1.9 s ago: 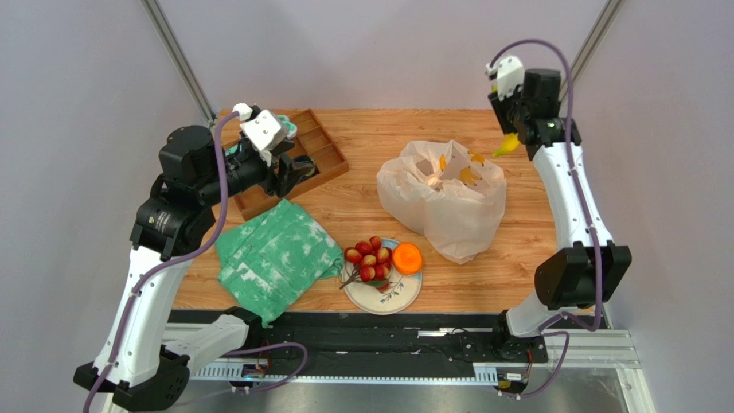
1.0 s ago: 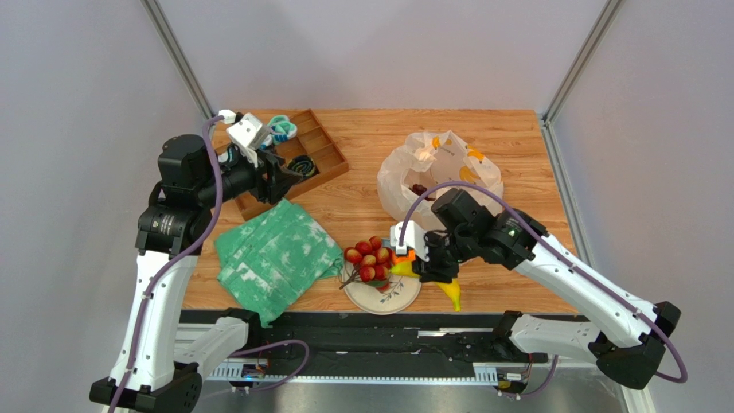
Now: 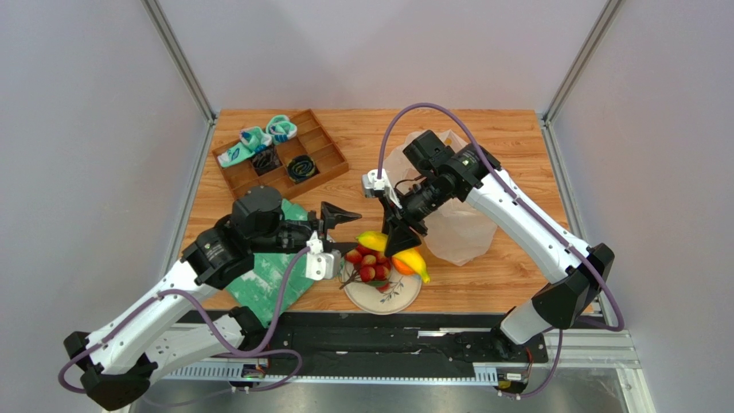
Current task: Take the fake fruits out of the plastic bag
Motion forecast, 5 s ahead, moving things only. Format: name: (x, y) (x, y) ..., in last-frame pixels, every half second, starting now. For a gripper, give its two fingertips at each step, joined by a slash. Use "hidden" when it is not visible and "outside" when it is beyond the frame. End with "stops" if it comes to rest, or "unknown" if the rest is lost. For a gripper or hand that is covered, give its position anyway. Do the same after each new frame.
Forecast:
yellow banana: (397, 252) (397, 252) (396, 259) (382, 295) (385, 321) (371, 326) (362, 314) (369, 306) (376, 300) stops
robot's left gripper: (362, 218)/(359, 244) (375, 232)/(370, 248) (377, 238)/(373, 249) (360, 273)/(359, 285) (358, 312)/(360, 314) (346, 317)/(351, 316) (340, 307)/(345, 303) (348, 302)/(352, 298) (352, 294)/(360, 287) (335, 300)/(354, 289) (332, 229)/(346, 243)
robot's right gripper: (386, 253)/(383, 243) (386, 253)/(383, 243) (394, 263)/(386, 234) (425, 186)/(438, 156) (423, 200)/(439, 176) (422, 200)/(438, 177) (421, 202)/(436, 179) (420, 204)/(435, 182) (420, 210)/(434, 189) (420, 204)/(433, 182) (448, 178)/(473, 157)

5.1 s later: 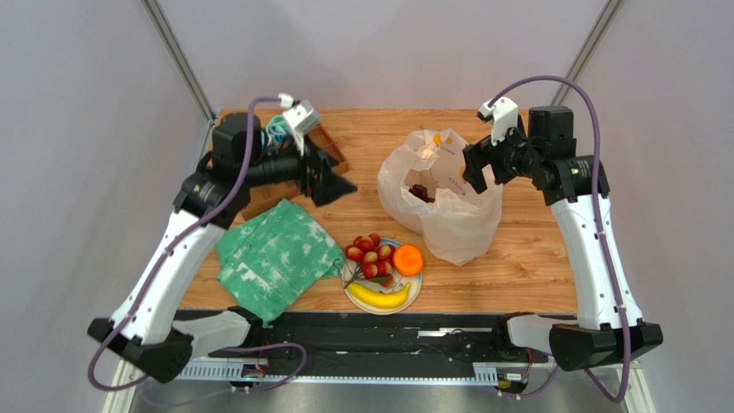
translucent plastic bag: (443, 196) (443, 196) (439, 191) (446, 173) (443, 184) (435, 199) (432, 198) (432, 198) (436, 197) stops
dark round plum: hidden hidden hidden (420, 138) (408, 171) (412, 198) (423, 201) (422, 201) (422, 198) (421, 194) (425, 192)
red-purple grape bunch: (422, 193) (422, 193) hidden (446, 147) hidden (429, 173) hidden hidden (429, 172) hidden hidden
robot's left gripper: (340, 164)/(357, 186) (414, 104)/(432, 127) (420, 153)/(420, 153) (418, 89)/(418, 89) (399, 194)/(399, 194) (409, 145)/(409, 145) (398, 167)/(398, 167) (402, 161)/(402, 161) (408, 144)/(408, 144) stops
robot's right gripper: (464, 176)/(495, 156) (475, 186)/(506, 172) (476, 178)/(487, 173) (488, 107)/(489, 107) (478, 230)/(495, 217) (435, 192)/(441, 182) (447, 251)/(450, 247) (441, 224)/(446, 217) (426, 211)/(435, 198) (417, 200)/(431, 182) (423, 203)/(432, 192)

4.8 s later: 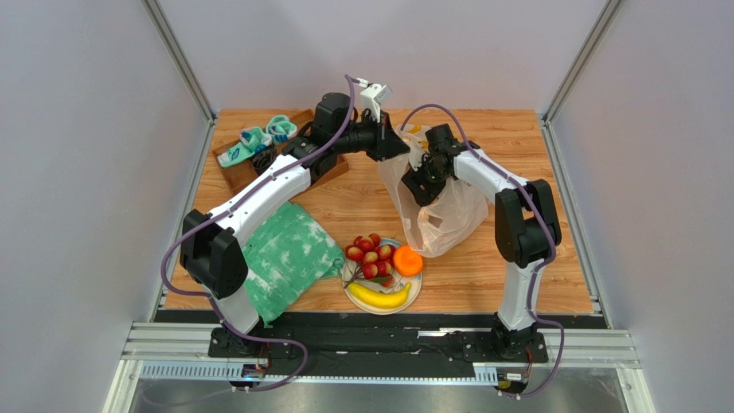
dark round plum: (421, 193) (435, 190) (417, 223) (405, 253) (399, 280) stops
robot's left gripper: (410, 149)/(410, 149) (411, 149)/(411, 149) (408, 150)/(408, 150) (398, 149)/(398, 149) (398, 153)/(398, 153) (398, 154)/(398, 154) (400, 157)/(400, 157) (401, 157)/(401, 157) (395, 166)/(395, 166) stops
robot's right gripper: (420, 202)/(431, 188) (428, 195)/(439, 183) (411, 226)/(416, 208) (394, 270)/(394, 253) (391, 289)/(388, 273) (392, 294)/(388, 277) (391, 296)/(386, 269) (394, 275)/(392, 240) (419, 227)/(432, 203) (422, 198)/(430, 190) (442, 206)/(450, 201)

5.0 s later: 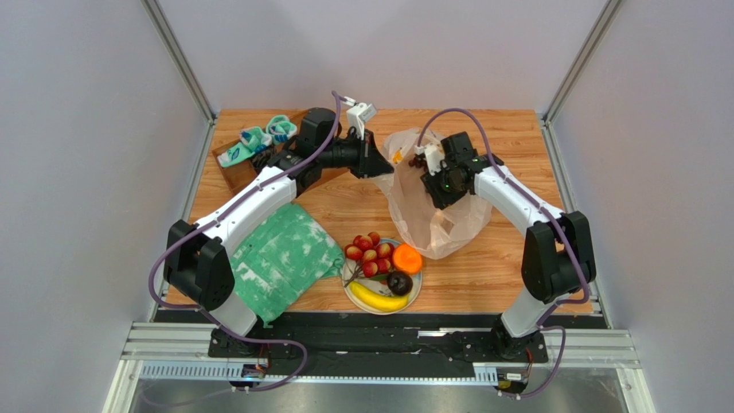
translucent plastic bag: (436, 195) (440, 191) (439, 185) (434, 178) (431, 177) (435, 174) (437, 184) (437, 185) (437, 178) (431, 163) (427, 174)
red-purple grape bunch: (430, 171) (432, 174) (430, 176) (430, 176) (430, 177) (441, 183) (440, 201) (423, 164) (415, 179) (390, 228) (387, 223)
black grape bunch: hidden hidden hidden hidden hidden (469, 189) hidden (451, 178) hidden hidden hidden
robot's left gripper: (394, 170)/(394, 170) (393, 165)/(393, 165) (394, 168)/(394, 168) (395, 172)/(395, 172) (396, 175)/(396, 175) (399, 168)/(399, 168) (404, 157)/(404, 157) (403, 158)/(403, 158) (410, 134)/(410, 134) (394, 124)/(394, 124) (386, 134)/(386, 134)
robot's right gripper: (437, 205)/(445, 199) (479, 216)/(487, 210) (455, 191)/(462, 183) (443, 181)/(452, 173) (445, 180)/(446, 180) (447, 164)/(447, 164) (445, 196)/(445, 196) (433, 139)/(433, 139) (426, 156)/(426, 156) (394, 212)/(395, 212) (387, 210)/(388, 209)

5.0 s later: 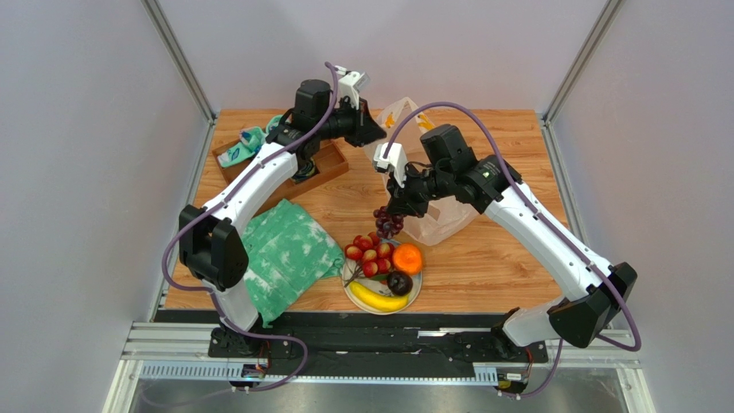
dark round plum: (399, 283) (399, 283) (399, 283) (401, 283) (412, 280) (419, 278) stops
red-purple grape bunch: (388, 223) (380, 227) (377, 260) (385, 273) (391, 274) stops
black grape bunch: hidden hidden hidden hidden hidden hidden hidden (458, 182) (453, 181) (445, 178) (406, 162)
robot's left gripper: (386, 134)/(386, 134) (384, 140)/(384, 140) (385, 140)/(385, 140) (382, 144)/(382, 144) (381, 148)/(381, 148) (383, 148)/(383, 148) (386, 148)/(386, 148) (377, 156)/(377, 156) (375, 172)/(375, 172) (376, 174)/(376, 174) (380, 159)/(380, 159)
robot's right gripper: (388, 210)/(388, 210) (379, 216)/(379, 215) (376, 249)/(376, 248) (374, 268)/(374, 267) (387, 298)/(379, 268) (385, 233)/(388, 203) (411, 192)/(417, 182) (475, 201)/(483, 193) (456, 193)/(466, 182) (451, 190)/(459, 178) (419, 168)/(420, 167)

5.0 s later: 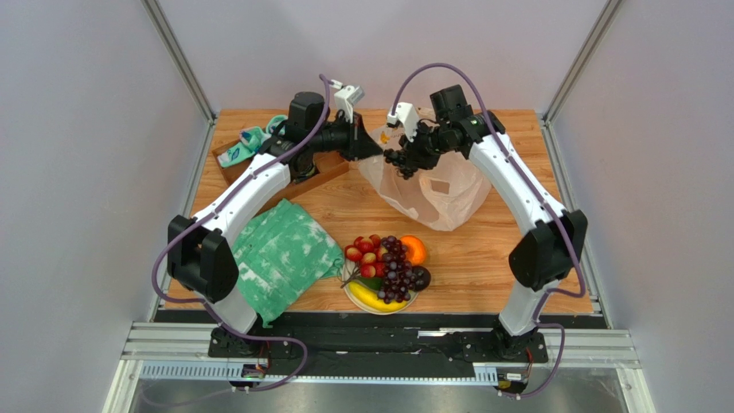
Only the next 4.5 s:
translucent plastic bag: (427, 177) (413, 144) (382, 148) (386, 150) (388, 151) (389, 154) (389, 155) (389, 159) (436, 126) (454, 118)
black grape bunch: (403, 161) (413, 152) (377, 194) (372, 224) (371, 246) (375, 263) (377, 265) (378, 258) stops
robot's left gripper: (382, 150)/(382, 150) (363, 74)/(363, 74) (351, 113)/(362, 117) (344, 121)/(357, 125) (341, 130)/(354, 135) (342, 130)/(355, 135) (343, 130)/(356, 136) (345, 134)/(358, 140) (340, 124)/(362, 140) (313, 151)/(338, 167)
robot's right gripper: (410, 164)/(411, 163) (416, 145)/(418, 143) (390, 200)/(391, 198) (378, 238)/(378, 236) (375, 251)/(375, 249) (382, 260)/(381, 258) (392, 266)/(381, 243) (414, 199)/(418, 181) (474, 128)/(490, 113) (447, 222)/(469, 205)

